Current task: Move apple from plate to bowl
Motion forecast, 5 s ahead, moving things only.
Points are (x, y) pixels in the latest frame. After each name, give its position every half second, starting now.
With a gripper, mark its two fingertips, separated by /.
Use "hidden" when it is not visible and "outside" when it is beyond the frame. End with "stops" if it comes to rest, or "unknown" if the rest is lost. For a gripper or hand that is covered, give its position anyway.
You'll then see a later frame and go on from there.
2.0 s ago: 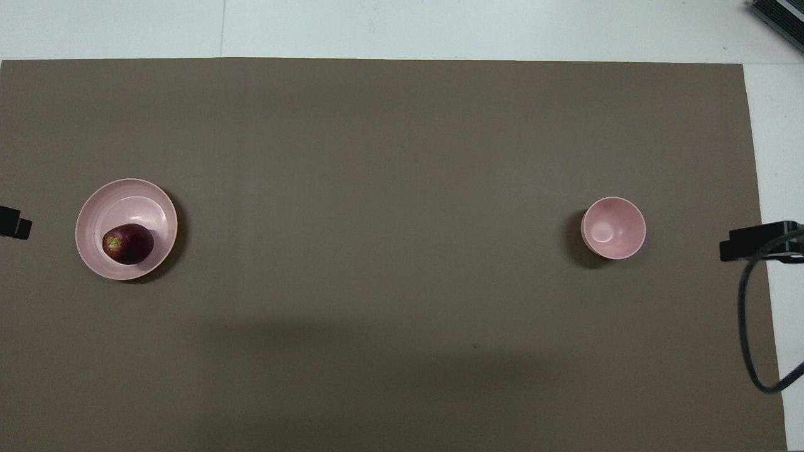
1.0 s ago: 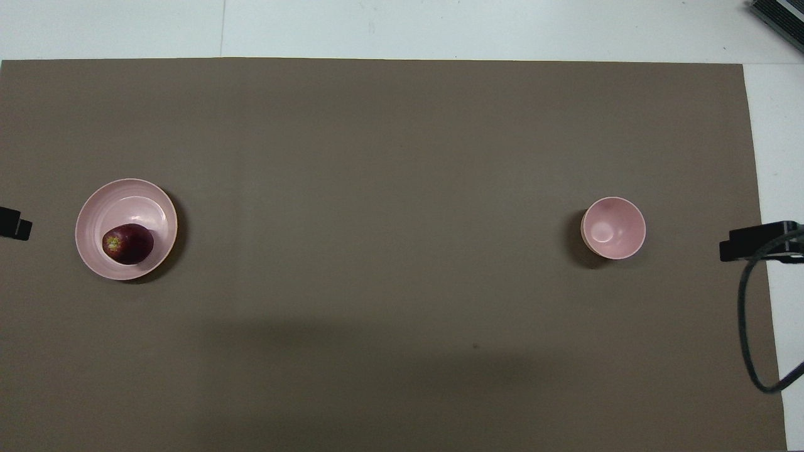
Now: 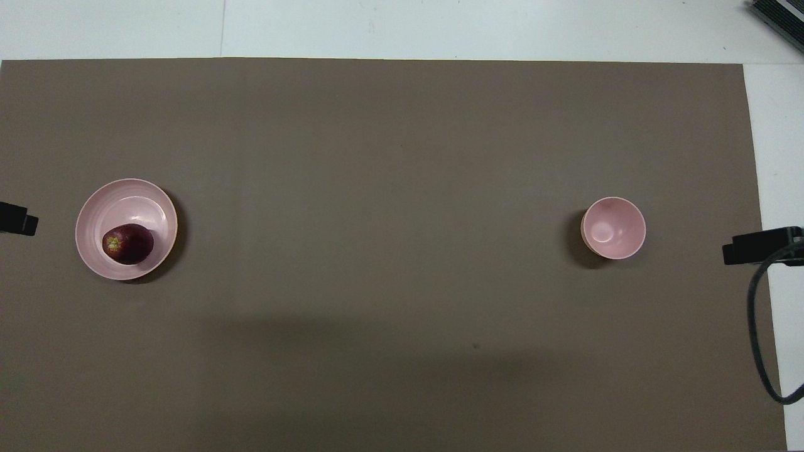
dark red apple: (128, 244) (128, 244) (128, 244) (128, 244) (128, 244) (128, 244) (126, 243) (135, 236) (190, 235) (296, 265) (359, 276)
robot's left gripper: (28, 226)/outside (68, 224)/(2, 211) (92, 236)/(37, 221) (128, 236)/(81, 222) (132, 240)/(88, 225) (139, 237)/(97, 224) (136, 236)/(107, 227) (136, 228)/(107, 218) (200, 224)/(172, 217) (309, 253)/(281, 249) (372, 262)/(344, 263)
robot's right gripper: outside/(731, 258) outside/(732, 258) outside/(734, 258) outside/(734, 258) outside/(734, 258) outside/(734, 258) outside/(734, 258) outside/(733, 259) (771, 272)/(699, 261) (670, 270)/(619, 230) (596, 264)/(564, 203)

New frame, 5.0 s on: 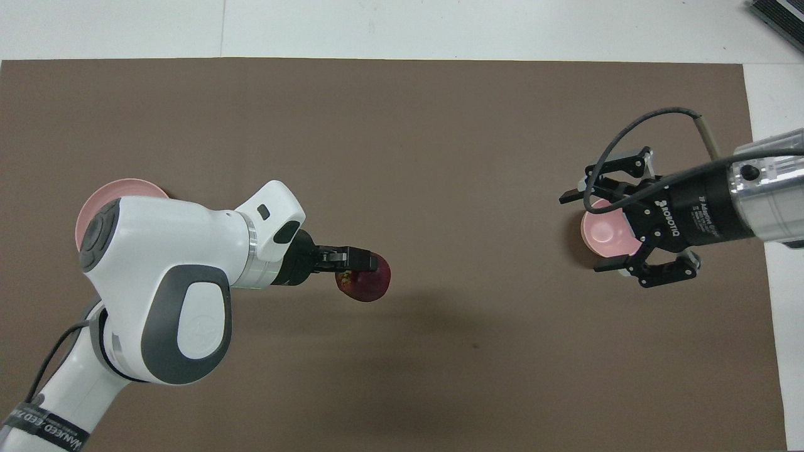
dark red apple: (363, 276) (410, 260) (422, 250) (429, 249) (430, 247) (431, 245) (430, 246) (429, 246) (429, 247) (444, 252) (483, 262)
robot's left gripper: (375, 260)/(347, 261) (417, 242)/(390, 249) (430, 228)/(402, 238) (436, 231)/(409, 241) (435, 229)/(408, 239) (436, 226)/(409, 236) (436, 226)/(408, 237) (436, 226)/(408, 236) (439, 224)/(398, 238) (431, 238)/(386, 247) (381, 246)/(336, 254)
robot's right gripper: (595, 264)/(564, 202) (549, 257)/(527, 193) (495, 250)/(477, 190) (459, 252)/(443, 191) (458, 261)/(441, 202) (443, 277)/(425, 219) (439, 272)/(424, 222) (439, 271)/(424, 222) (438, 272)/(423, 223) (440, 279)/(424, 229) (500, 284)/(478, 235)

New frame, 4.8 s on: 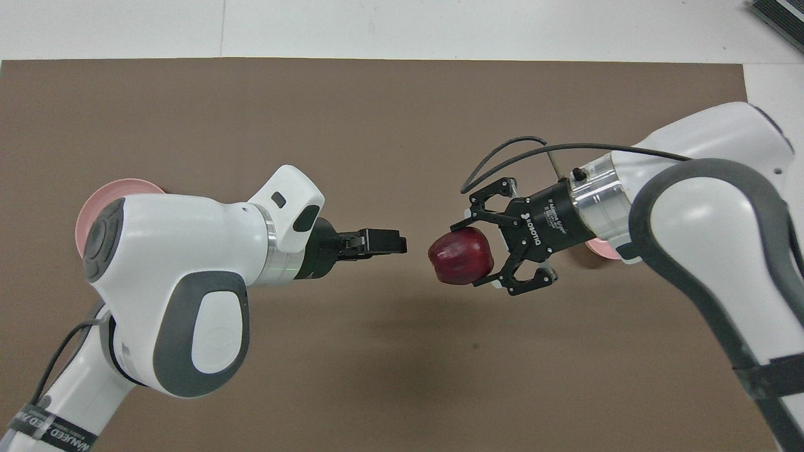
dark red apple: (461, 256) (505, 269) (561, 260) (608, 239) (625, 230) (623, 229) (618, 229) (610, 229) stops
robot's left gripper: (401, 243)/(356, 251) (369, 252)/(323, 256) (287, 237)/(234, 233) (186, 215)/(120, 205) (118, 225)/(47, 212) (80, 232)/(8, 221) (70, 234)/outside (69, 233)/outside (62, 234)/outside stops
robot's right gripper: (473, 281)/(453, 232) (516, 293)/(490, 248) (577, 267)/(541, 241) (644, 237)/(601, 225) (648, 230)/(606, 223) (648, 229)/(608, 222) (644, 229)/(603, 222) (635, 231)/(595, 223) stops

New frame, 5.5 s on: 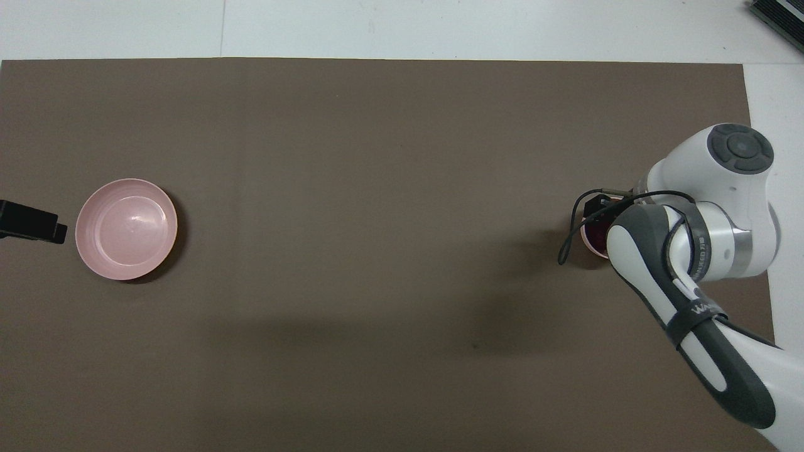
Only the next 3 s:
robot's right gripper: (641, 229)/(593, 219) (685, 207)/(629, 201) (772, 209)/(699, 207) outside/(753, 223) outside/(741, 240) outside/(740, 247) outside/(740, 247)

